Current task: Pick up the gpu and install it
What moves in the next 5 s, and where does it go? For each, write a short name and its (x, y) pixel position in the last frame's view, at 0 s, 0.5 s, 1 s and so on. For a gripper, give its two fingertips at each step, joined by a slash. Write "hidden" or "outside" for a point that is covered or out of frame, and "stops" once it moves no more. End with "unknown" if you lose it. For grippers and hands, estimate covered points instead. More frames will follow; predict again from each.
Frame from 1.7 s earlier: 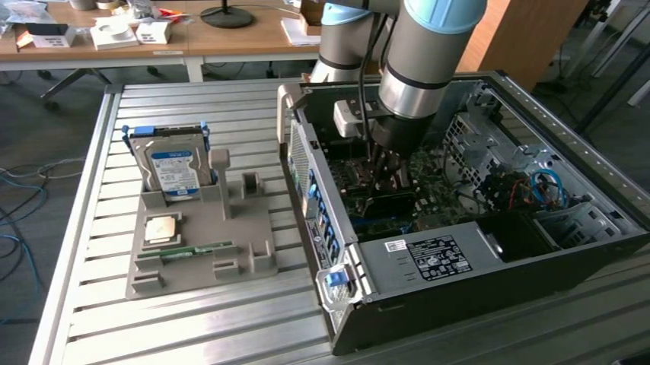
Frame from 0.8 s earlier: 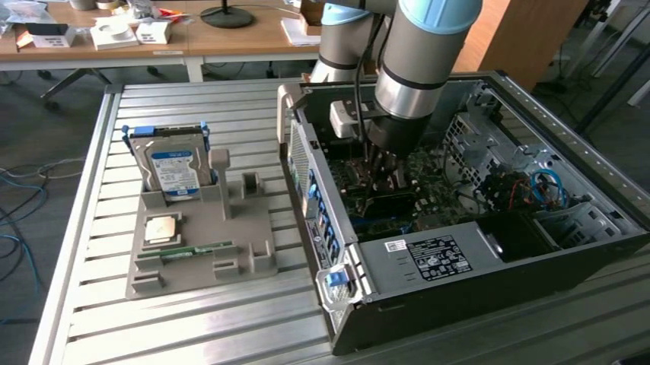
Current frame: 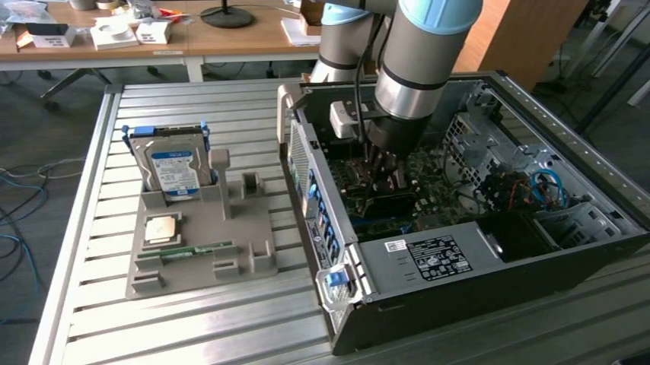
gripper: (368, 194)/(368, 194) (368, 194)/(368, 194) (364, 195)/(364, 195) (364, 194)/(364, 194) (364, 191)/(364, 191) (365, 188)/(365, 188) (366, 185)/(366, 185) (366, 185)/(366, 185) (364, 185)/(364, 185) (363, 185)/(363, 185) (354, 187)/(354, 187)

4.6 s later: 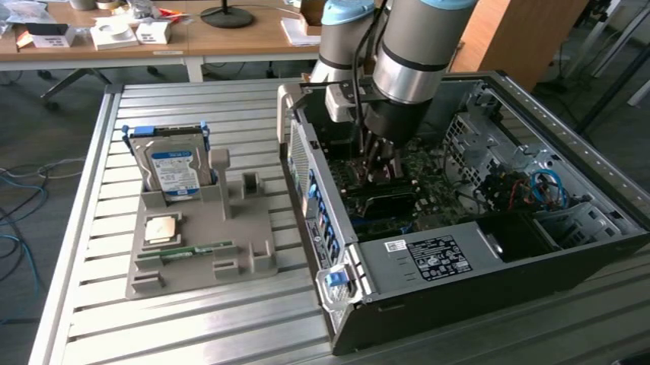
gripper: (362, 185)/(362, 186) (352, 187)/(352, 187) (344, 188)/(344, 188) (338, 189)/(338, 189) (336, 189)/(336, 189) stops

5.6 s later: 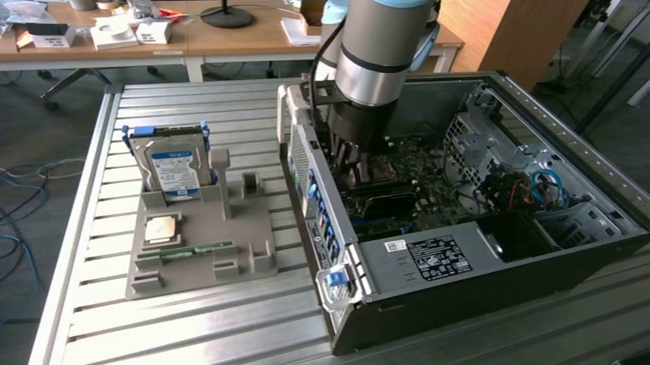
gripper: (337, 188)/(337, 188) (342, 186)/(342, 186) (351, 184)/(351, 184) (360, 183)/(360, 183) (363, 182)/(363, 182) (363, 182)/(363, 182) (365, 181)/(365, 181) (367, 181)/(367, 181) stops

